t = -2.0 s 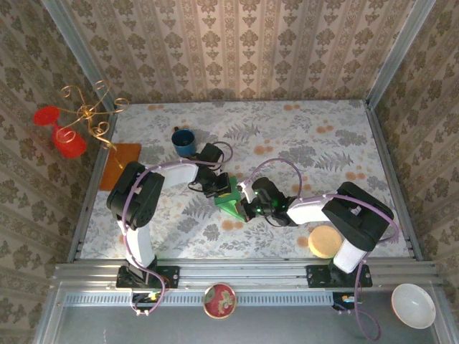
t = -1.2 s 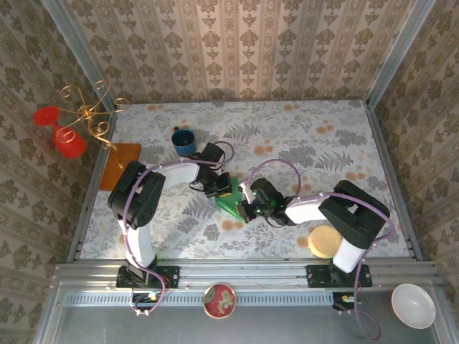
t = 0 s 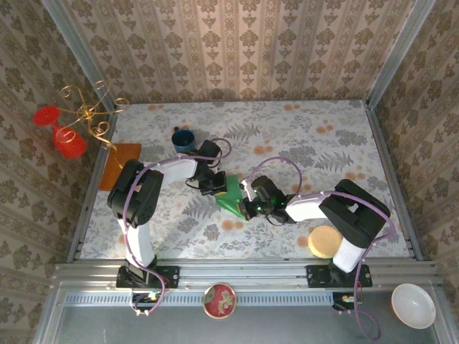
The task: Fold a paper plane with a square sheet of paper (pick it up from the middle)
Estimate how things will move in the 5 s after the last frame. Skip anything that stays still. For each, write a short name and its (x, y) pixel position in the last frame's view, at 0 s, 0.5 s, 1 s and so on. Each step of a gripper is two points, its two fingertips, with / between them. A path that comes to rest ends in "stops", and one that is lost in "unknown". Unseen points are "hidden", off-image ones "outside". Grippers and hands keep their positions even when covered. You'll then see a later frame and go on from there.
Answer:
robot's left gripper: (223, 193)/(224, 193) (224, 193)/(224, 193) (222, 192)/(224, 192) (221, 193)/(225, 192) (229, 200)/(230, 199) (228, 202)/(228, 201) (225, 205)/(226, 205) stops
robot's right gripper: (240, 203)/(241, 203) (240, 203)/(241, 203) (240, 203)/(240, 202) (239, 202)/(239, 201) (238, 201)/(238, 201) (238, 201)/(238, 201) (238, 201)/(238, 200) (236, 201)/(242, 199) (244, 199)/(246, 199) (232, 207)/(233, 207) (236, 213)/(236, 212)

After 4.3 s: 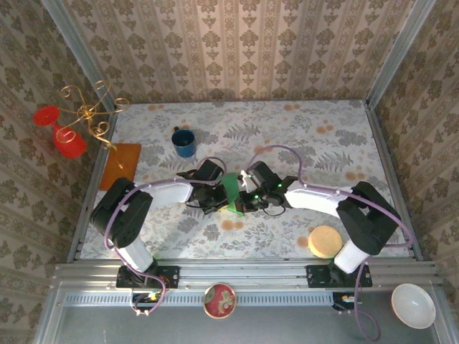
robot's left gripper: (225, 206)/(225, 206) (225, 206)/(225, 206) (225, 206)/(225, 206) (225, 206)/(225, 206) (225, 206)/(225, 206) (225, 206)/(225, 206) (226, 200)/(227, 200) (226, 203)/(227, 203) (215, 203)/(216, 202) (212, 193)/(213, 192) (224, 202)/(224, 202)

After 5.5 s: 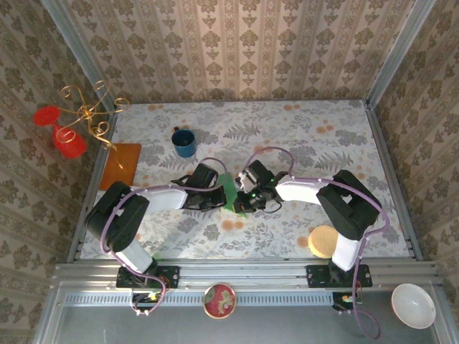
robot's left gripper: (224, 202)/(224, 202) (224, 202)/(224, 201) (224, 202)/(224, 202) (225, 201)/(225, 201) (225, 199)/(225, 199) (229, 201)/(229, 201) (225, 200)/(226, 200) (205, 192)/(206, 191) (213, 199)/(218, 194) (216, 203)/(222, 198) (218, 203)/(223, 197)
robot's right gripper: (236, 210)/(236, 210) (235, 210)/(235, 210) (239, 212)/(240, 212) (251, 214)/(252, 214) (239, 206)/(239, 206) (239, 206)/(239, 206) (239, 206)/(240, 206) (239, 205)/(239, 206) (234, 201)/(237, 201) stops

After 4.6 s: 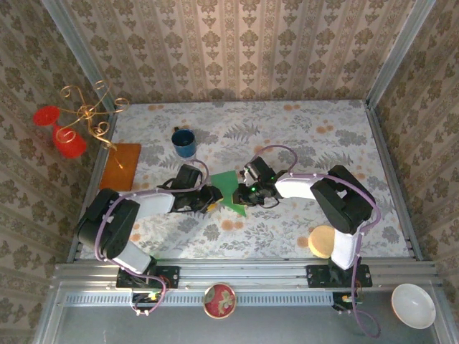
robot's left gripper: (216, 204)/(222, 198) (218, 202)/(223, 197) (221, 198)/(225, 193) (220, 193)/(223, 189) (222, 193)/(224, 191) (222, 189)/(222, 189) (225, 184)/(225, 184) (225, 185)/(225, 185) (225, 185)/(225, 185) (211, 188)/(217, 181) (195, 191)/(202, 183)
robot's right gripper: (235, 201)/(239, 201) (236, 201)/(238, 201) (236, 201)/(239, 201) (236, 201)/(239, 201) (236, 201)/(238, 201) (238, 191)/(246, 189) (235, 204)/(242, 198) (235, 201)/(240, 197) (237, 200)/(240, 198) (237, 203)/(237, 202) (234, 205)/(235, 205)

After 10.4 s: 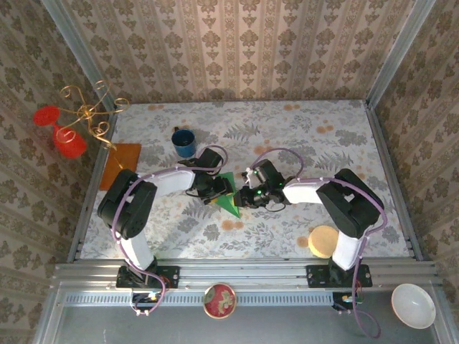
robot's left gripper: (216, 202)/(228, 196) (216, 202)/(228, 196) (216, 200)/(228, 195) (215, 187)/(223, 183) (226, 190)/(229, 189) (229, 191)/(231, 190) stops
robot's right gripper: (233, 203)/(237, 203) (234, 205)/(236, 205) (235, 207)/(236, 207) (236, 206)/(236, 206) (237, 206)/(237, 207) (237, 206)/(238, 206) (236, 206)/(238, 206) (240, 201)/(242, 202) (234, 208)/(236, 208) (237, 212)/(239, 212) (238, 212)/(239, 212)

